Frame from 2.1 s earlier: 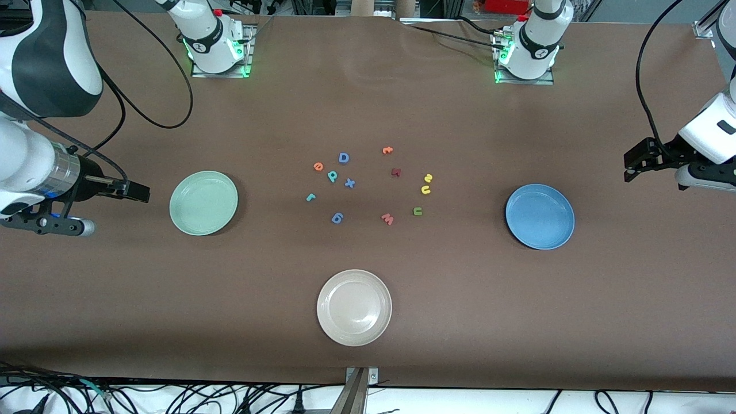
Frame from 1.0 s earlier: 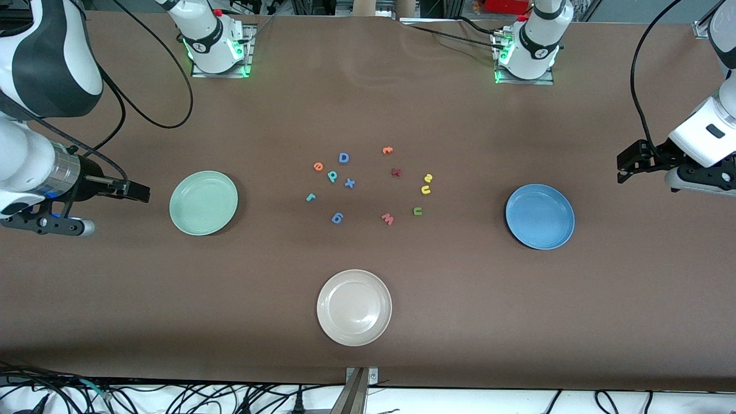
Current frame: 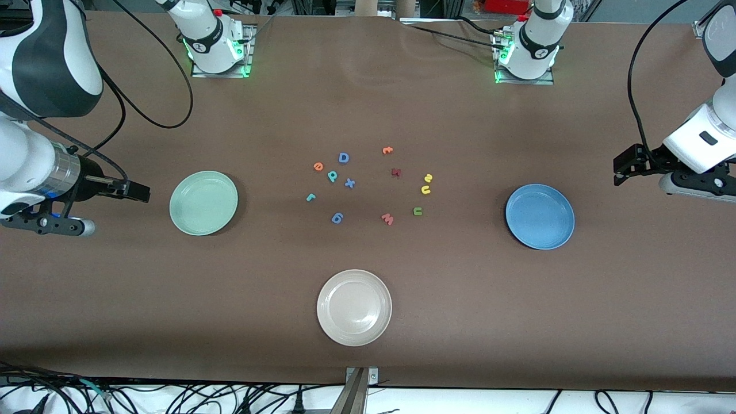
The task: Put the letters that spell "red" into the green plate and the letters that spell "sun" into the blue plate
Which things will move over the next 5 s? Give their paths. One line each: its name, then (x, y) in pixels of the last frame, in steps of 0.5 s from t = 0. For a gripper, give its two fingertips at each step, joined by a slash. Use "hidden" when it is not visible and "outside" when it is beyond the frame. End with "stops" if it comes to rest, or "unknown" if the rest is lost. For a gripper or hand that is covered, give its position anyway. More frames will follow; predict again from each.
robot's right gripper: (104, 192)/(146, 198) (103, 192)/(145, 198) (103, 192)/(145, 198) (102, 192)/(144, 198) (102, 192)/(144, 198) (97, 192)/(140, 199) (93, 192)/(136, 199) (75, 192)/(118, 201) (72, 194)/(114, 204) (73, 197)/(114, 207) (85, 196)/(125, 205)

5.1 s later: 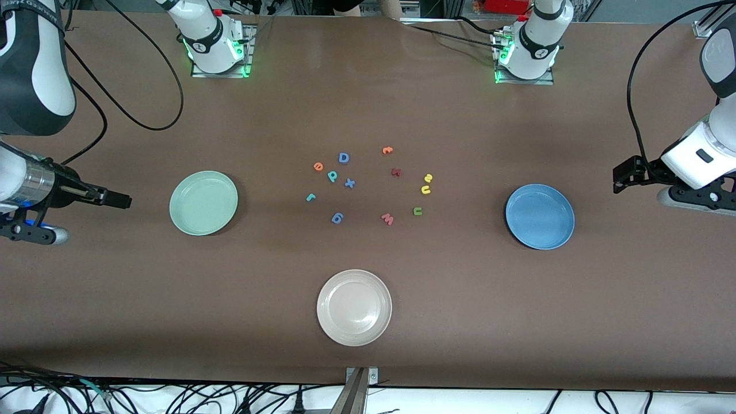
robot's left gripper: (616, 189)/(663, 197) (615, 190)/(662, 197) (614, 190)/(661, 198) (592, 192)/(635, 201) (478, 185)/(514, 202) (432, 185)/(462, 203) (416, 170)/(442, 187) (417, 169)/(443, 185) (416, 172)/(441, 186) (415, 171)/(439, 185) (418, 175)/(434, 183)
robot's right gripper: (90, 194)/(129, 203) (148, 185)/(183, 200) (234, 175)/(261, 200) (285, 172)/(305, 198) (308, 162)/(322, 187) (306, 152)/(317, 175) (311, 153)/(320, 176) (314, 151)/(323, 172) (315, 153)/(323, 171) (317, 157)/(323, 171) (319, 161)/(322, 168)

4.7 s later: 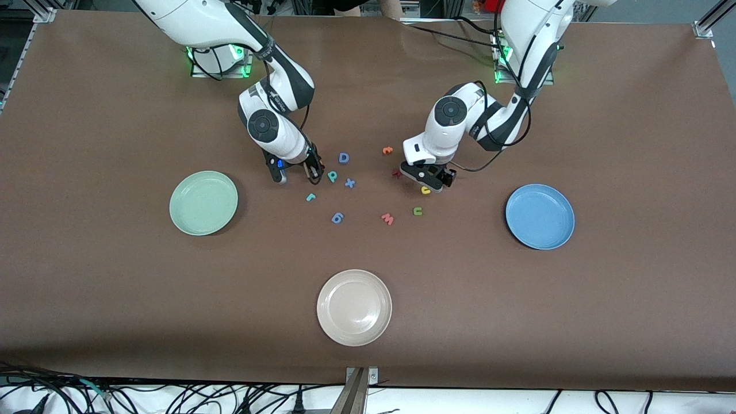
orange letter e: hidden hidden (248, 163) (184, 173) hidden hidden (190, 197) hidden hidden (190, 197) (190, 197)
robot's left gripper: (415, 171)/(438, 184) (420, 178)/(427, 182) (421, 180)/(427, 183) (452, 193)/(459, 196) (517, 210)/(524, 214) (531, 210)/(546, 220) (484, 203)/(509, 222) (431, 195)/(461, 205) (419, 193)/(449, 198) (412, 191)/(441, 194) (412, 193)/(440, 196)
robot's right gripper: (319, 160)/(322, 168) (312, 159)/(315, 167) (242, 153)/(248, 161) (172, 168)/(180, 174) (180, 192)/(188, 196) (185, 191)/(192, 196) (175, 189)/(197, 202) (193, 190)/(214, 207) (244, 191)/(260, 211) (290, 196)/(304, 220) (307, 196)/(320, 219)

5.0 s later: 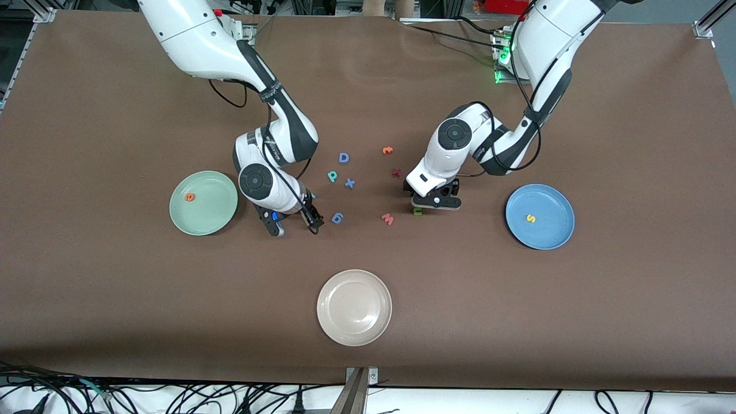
robot's left gripper: (412, 193)/(441, 196) (417, 195)/(431, 195) (420, 196)/(428, 196) (459, 213)/(468, 213) (516, 223)/(526, 226) (532, 222)/(549, 228) (501, 222)/(531, 231) (433, 217)/(465, 221) (408, 212)/(438, 213) (407, 211)/(436, 212) (404, 209)/(433, 210)
robot's right gripper: (307, 196)/(320, 218) (304, 188)/(317, 208) (304, 185)/(315, 203) (302, 184)/(314, 202) (303, 187)/(313, 205) (305, 190)/(313, 203) (308, 190)/(315, 203) (310, 193)/(315, 202) (311, 195)/(314, 200) (282, 183)/(285, 187) (213, 179)/(218, 183)

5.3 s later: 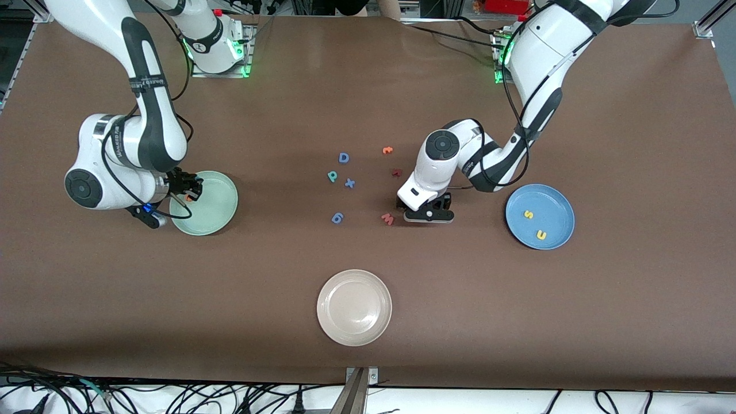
robot's left gripper: (405, 210)/(433, 211) (407, 212)/(428, 213) (412, 214)/(422, 214) (413, 214)/(422, 214) (438, 224)/(447, 224) (490, 230)/(499, 231) (524, 232)/(533, 235) (544, 231)/(564, 238) (591, 227)/(627, 234) (621, 211)/(662, 215) (624, 187)/(667, 189)
robot's right gripper: (196, 178)/(201, 182) (201, 179)/(206, 183) (202, 177)/(212, 184) (201, 172)/(219, 186) (237, 167)/(255, 185) (279, 164)/(297, 188) (316, 171)/(330, 192) (328, 175)/(337, 189) (330, 168)/(339, 183) stops

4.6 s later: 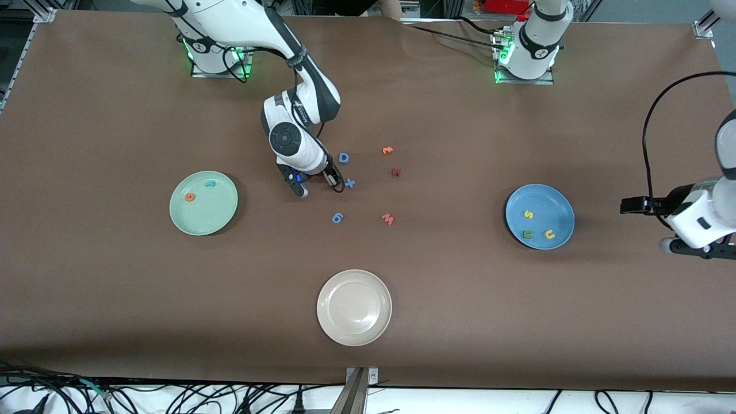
robot's left gripper: (623, 209)/(663, 213) (622, 181)/(665, 184) (619, 165)/(664, 167) stops
robot's right gripper: (329, 165)/(338, 179) (331, 168)/(337, 177) (332, 170)/(336, 176) (291, 173)/(296, 180) (226, 187)/(233, 192) (208, 195)/(214, 200) (207, 197)/(216, 204) (189, 199)/(213, 217) (159, 200)/(188, 219) (119, 190)/(153, 207) (74, 174)/(106, 185)

